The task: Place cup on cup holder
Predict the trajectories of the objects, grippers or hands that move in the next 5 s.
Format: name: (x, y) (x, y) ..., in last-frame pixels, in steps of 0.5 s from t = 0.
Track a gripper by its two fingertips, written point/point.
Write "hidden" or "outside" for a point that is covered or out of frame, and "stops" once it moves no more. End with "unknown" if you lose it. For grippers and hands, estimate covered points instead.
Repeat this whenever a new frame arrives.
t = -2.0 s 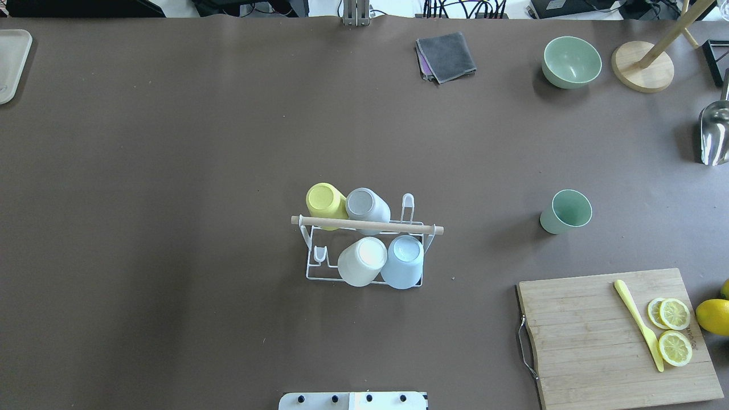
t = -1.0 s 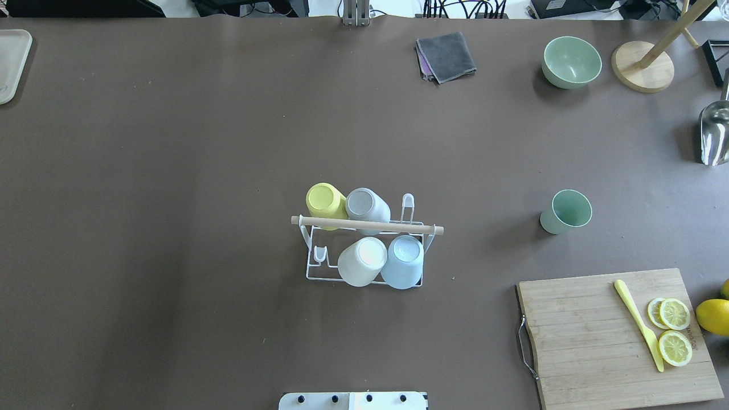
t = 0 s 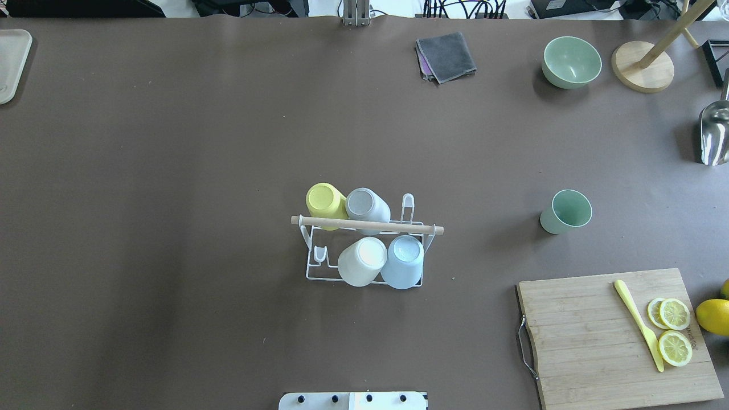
robot's right gripper: outside outside outside outside outside outside outside (725, 111)/outside (681, 106)/(724, 84) (624, 117)/(665, 93) (577, 142)/(615, 116)

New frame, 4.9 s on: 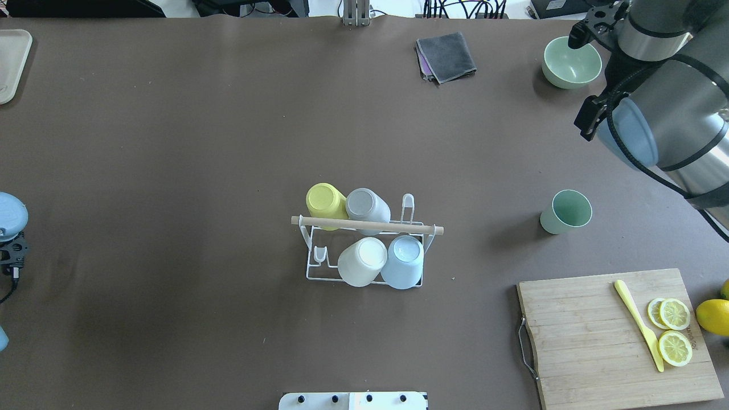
robot's right gripper: (585, 137)/(624, 112) (551, 147)/(588, 122) (526, 163)/(561, 137) (527, 183)/(556, 154) (530, 185)/(557, 154) (539, 201)/(566, 172) (534, 211)/(557, 184) (532, 210)/(555, 178) (539, 209)/(556, 176) (545, 214)/(561, 181) (546, 223)/(561, 189)

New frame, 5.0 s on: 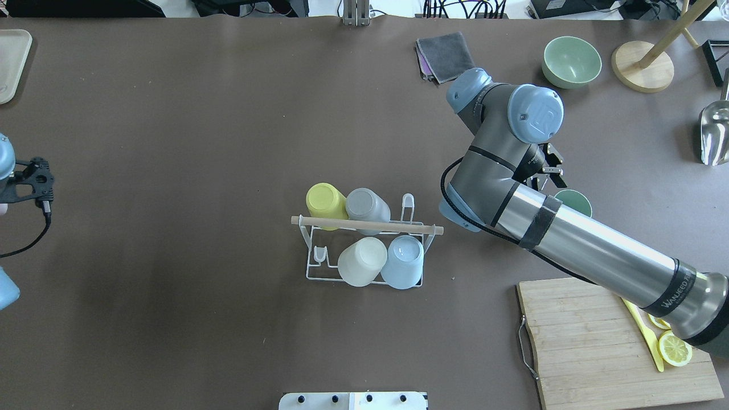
mint green cup: (566, 212) (566, 212) (566, 212) (566, 212) (568, 212) (572, 206) (581, 189) hidden (515, 123) (484, 99) (467, 85)
pale pink cup: (0, 202) (9, 163) (10, 139) (14, 119) (47, 103) (76, 96) (111, 142) (221, 215) (301, 221) (314, 236) (317, 246)
robot's left gripper: outside outside/(2, 186) outside/(11, 164) (2, 119)/(28, 149) (46, 100)/(69, 131) (91, 89)/(106, 125) (137, 127)/(143, 169) (244, 198)/(246, 242) (328, 201)/(333, 244) (339, 218)/(342, 261) (335, 228)/(337, 270)
robot's right gripper: (546, 223)/(561, 189) (548, 230)/(562, 196) (554, 231)/(568, 197) (558, 232)/(572, 198) (559, 231)/(572, 201) (564, 225)/(575, 199) (571, 205)/(583, 178) (550, 170)/(564, 143) (510, 141)/(528, 118) (469, 112)/(491, 93) (446, 85)/(467, 68)

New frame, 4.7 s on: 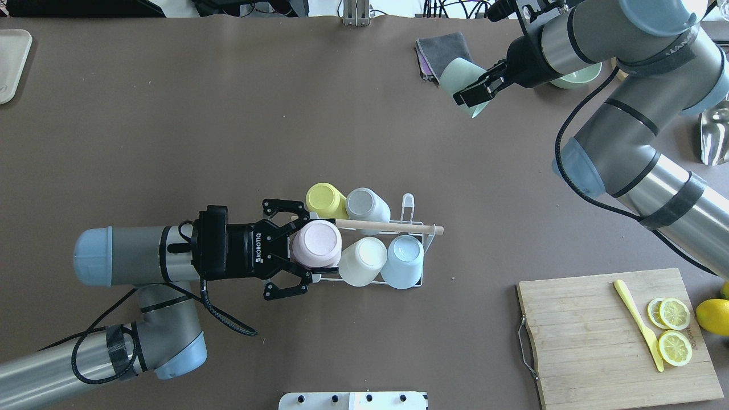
mint green cup: (466, 85) (467, 84) (469, 82) (435, 111) (412, 148) (400, 173) (400, 179) (403, 181) (407, 186) (408, 202) (407, 205)
pale pink cup: (316, 245) (319, 248) (323, 251) (325, 256) (322, 258) stops
robot's left gripper: (336, 225)/(339, 268) (339, 229)/(341, 269) (343, 232)/(344, 272) (343, 238)/(345, 277) (338, 230)/(341, 283) (338, 230)/(340, 283) (337, 223)/(341, 278) (326, 195)/(334, 247) (284, 156)/(298, 203) (222, 146)/(242, 186) (133, 140)/(163, 174)
robot's right gripper: (455, 98)/(476, 80) (445, 77)/(466, 59) (458, 89)/(476, 71) (414, 128)/(432, 107) (393, 164)/(410, 140) (385, 190)/(401, 161) (385, 195)/(401, 165) (389, 197)/(405, 167) (394, 199)/(409, 170) (401, 209)/(422, 169) (420, 212)/(441, 171)

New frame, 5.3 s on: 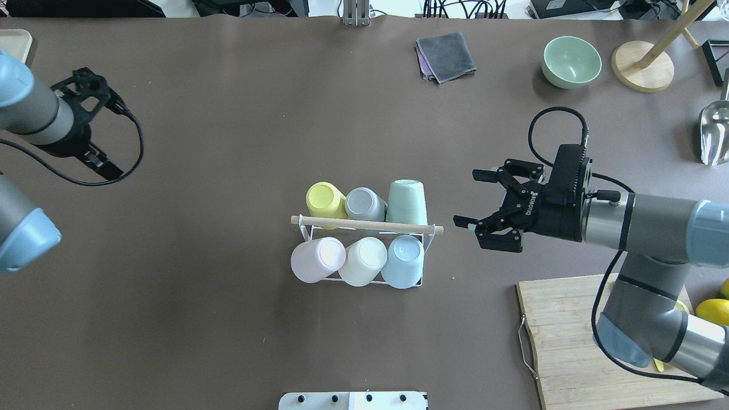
robot's left gripper: (81, 146)/(115, 176) outside outside outside outside outside outside outside outside stops
robot's right gripper: (453, 218)/(471, 175) (544, 219)/(558, 181) (624, 217)/(644, 189) (692, 210)/(728, 199) outside outside outside outside outside outside outside

